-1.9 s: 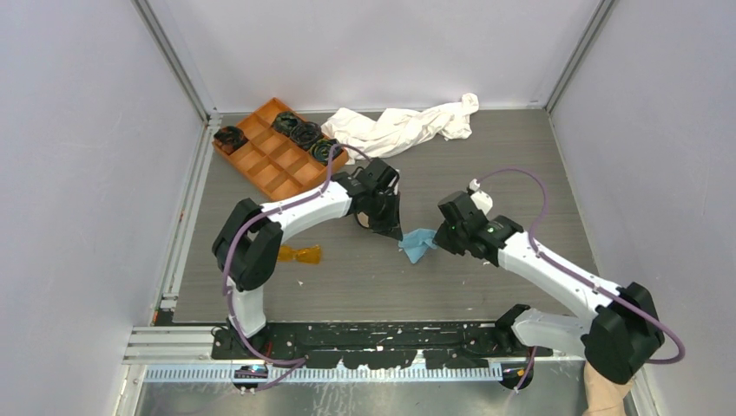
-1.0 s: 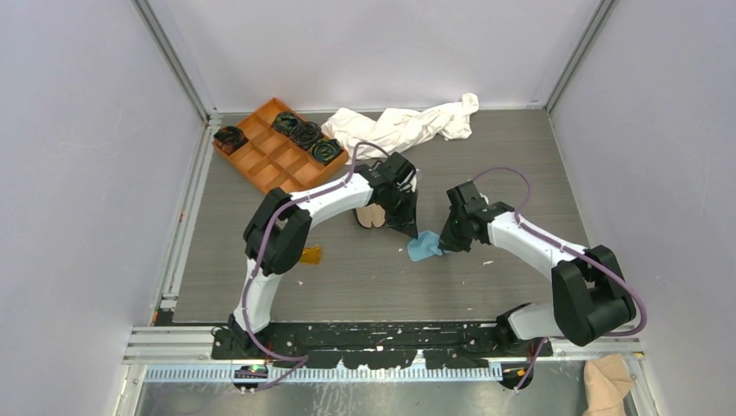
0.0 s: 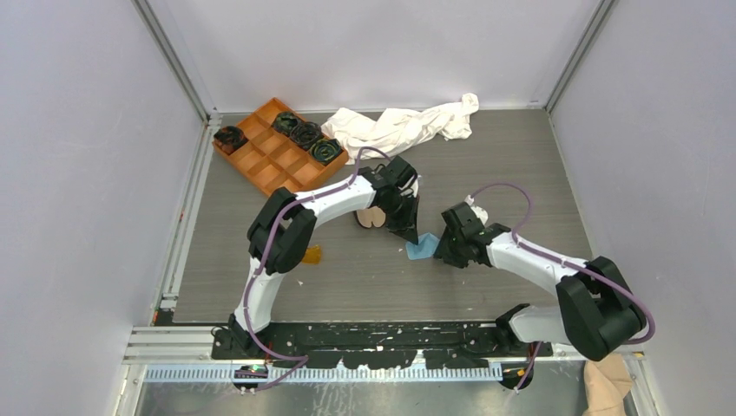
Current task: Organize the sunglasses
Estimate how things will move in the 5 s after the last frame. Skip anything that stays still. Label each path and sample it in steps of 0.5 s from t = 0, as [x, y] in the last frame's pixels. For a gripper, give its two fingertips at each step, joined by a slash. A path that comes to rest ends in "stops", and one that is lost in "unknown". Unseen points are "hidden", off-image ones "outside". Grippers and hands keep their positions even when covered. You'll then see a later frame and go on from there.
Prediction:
light blue cleaning cloth: [423, 247] [426, 248] [430, 250] [431, 253] [431, 255] [432, 257] [435, 258] [436, 259] [441, 256] [449, 205] [441, 226]
robot's left gripper: [417, 243]/[418, 243] [418, 243]/[418, 243] [416, 246]/[417, 246] [419, 249]/[420, 249] [421, 251]/[422, 251] [421, 251]/[422, 251] [425, 255]/[425, 255] [425, 257]/[425, 257] [427, 252]/[428, 252] [440, 201]/[441, 201] [386, 276]/[402, 277]
robot's right gripper: [436, 256]/[445, 260] [439, 253]/[439, 253] [444, 250]/[444, 251] [443, 266]/[445, 267] [442, 264]/[444, 265] [440, 264]/[450, 269] [441, 263]/[448, 268] [442, 267]/[445, 269] [448, 258]/[448, 258] [462, 203]/[462, 203] [449, 272]/[463, 283]

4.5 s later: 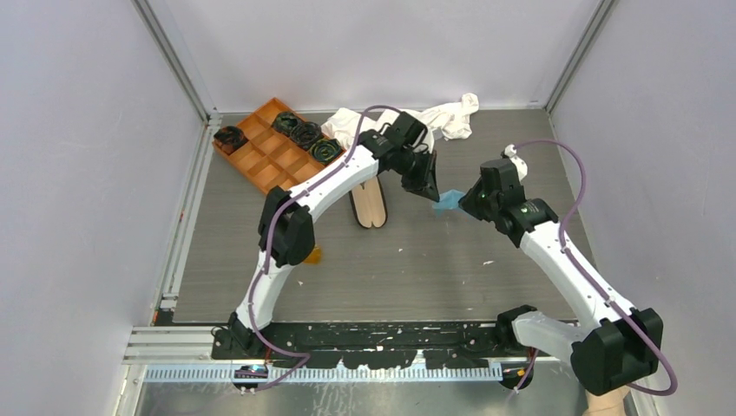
light blue cleaning cloth: [450, 201] [440, 227] [430, 254] stops
robot's left gripper: [439, 201]/[439, 201] [385, 277]/[402, 280] [400, 235]/[414, 236] [409, 227]/[418, 227] [416, 231]/[422, 231] [423, 230]/[427, 230] [423, 226]/[429, 225] [410, 229]/[416, 230] [416, 237]/[421, 237] [419, 238]/[420, 238] [410, 222]/[411, 222]
robot's right gripper: [461, 202]/[461, 202] [450, 269]/[465, 282] [448, 246]/[455, 251] [446, 230]/[451, 233] [453, 234]/[456, 236] [455, 234]/[458, 236] [456, 233]/[459, 235] [451, 227]/[454, 229] stops

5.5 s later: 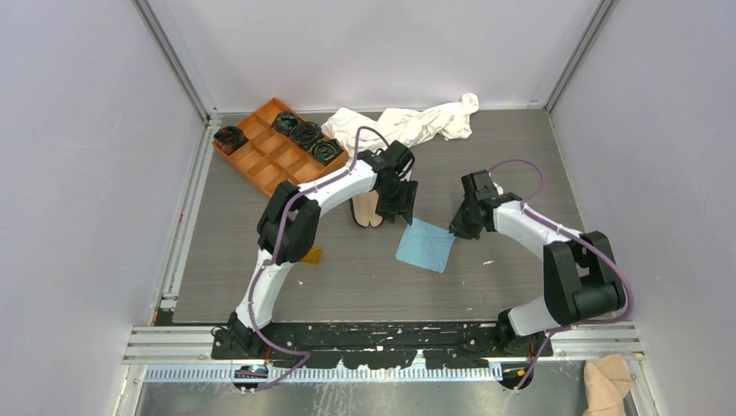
robot's left gripper: [396, 222]/[412, 223] [397, 248]/[409, 251] [395, 250]/[407, 253] [403, 222]/[415, 224] [406, 219]/[418, 222] [405, 218]/[412, 220] [411, 223]/[416, 224] [414, 223]/[417, 224] [417, 224]/[418, 224] stops
robot's right gripper: [451, 231]/[455, 233] [440, 254]/[445, 257] [435, 258]/[440, 261] [437, 270]/[442, 273] [458, 235]/[464, 239] [458, 233]/[464, 237] [458, 233]/[464, 236] [459, 232]/[465, 236] [458, 231]/[466, 236] [455, 240]/[460, 243] [453, 233]/[458, 236]

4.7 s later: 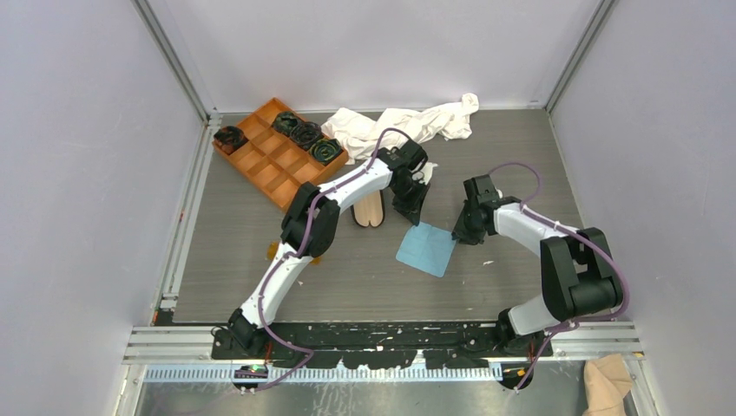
robot's left gripper: [418, 224]/[419, 224] [419, 225]/[420, 225] [420, 225]/[420, 225] [417, 229]/[418, 229] [417, 227]/[418, 227] [418, 226]/[419, 226] [420, 223]/[420, 223] [417, 225]/[418, 225] [411, 230]/[412, 230] [407, 238]/[408, 238] [405, 242]/[405, 242]
robot's right gripper: [454, 238]/[460, 240] [453, 233]/[458, 235] [455, 235]/[455, 235] [452, 228]/[453, 228] [452, 238]/[452, 238] [451, 241]/[451, 241] [451, 244]/[451, 244] [450, 243]/[450, 243] [445, 253]/[445, 253] [444, 259]/[444, 259] [442, 262]/[443, 262]

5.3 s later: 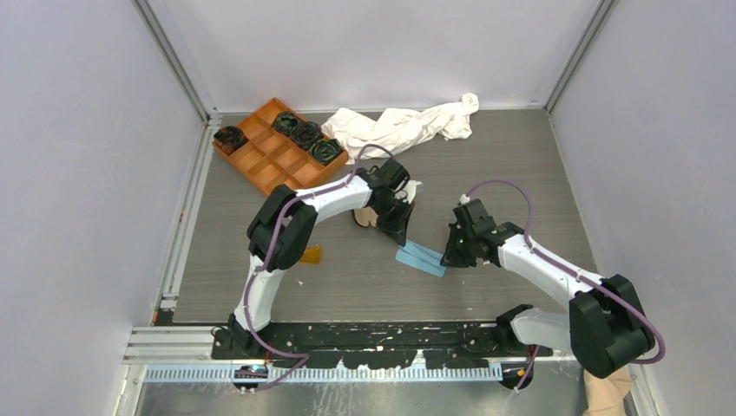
robot's left gripper: [404, 244]/[405, 244] [404, 249]/[404, 249] [399, 246]/[405, 248] [403, 235]/[409, 237] [411, 241]/[416, 242] [411, 242]/[416, 243] [411, 243]/[416, 243] [411, 243]/[416, 243] [407, 228]/[414, 228] [395, 213]/[401, 213] [384, 208]/[391, 208]
robot's right gripper: [442, 263]/[442, 263] [442, 263]/[442, 263] [438, 263]/[445, 265] [433, 258]/[439, 260] [424, 254]/[431, 256] [419, 256]/[426, 258] [416, 263]/[423, 265] [416, 254]/[424, 255] [409, 253]/[416, 255] [396, 260]/[404, 261] [409, 246]/[418, 247]

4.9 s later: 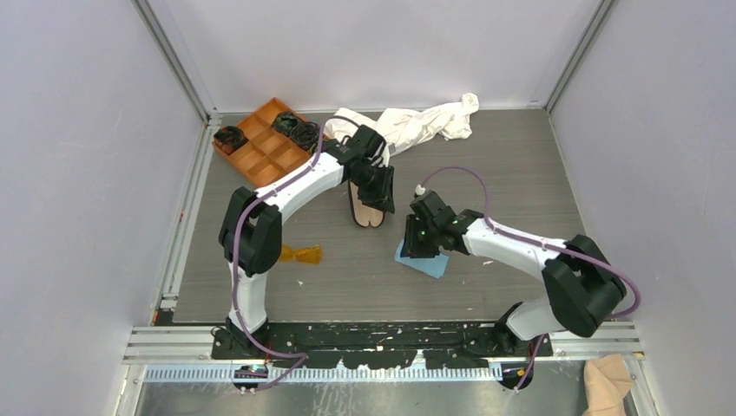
black glasses case with tan lining: [368, 201] [368, 201] [368, 201] [369, 201] [369, 200] [367, 209] hidden hidden hidden [359, 216] [355, 216]
robot's left gripper: [387, 210]/[393, 210] [374, 208]/[386, 208] [347, 206]/[359, 205] [349, 209]/[356, 210] [356, 206]/[357, 206] [341, 207]/[342, 207] [342, 204]/[345, 207] [347, 186]/[357, 195] [379, 218]/[391, 223] [387, 248]/[400, 250] [393, 250]/[403, 251]
robot's right gripper: [402, 254]/[410, 255] [436, 242]/[445, 245] [440, 249]/[449, 252] [438, 249]/[447, 252] [438, 249]/[447, 252] [438, 251]/[447, 254] [438, 254]/[447, 257] [439, 254]/[448, 257] [446, 255]/[455, 260] stops

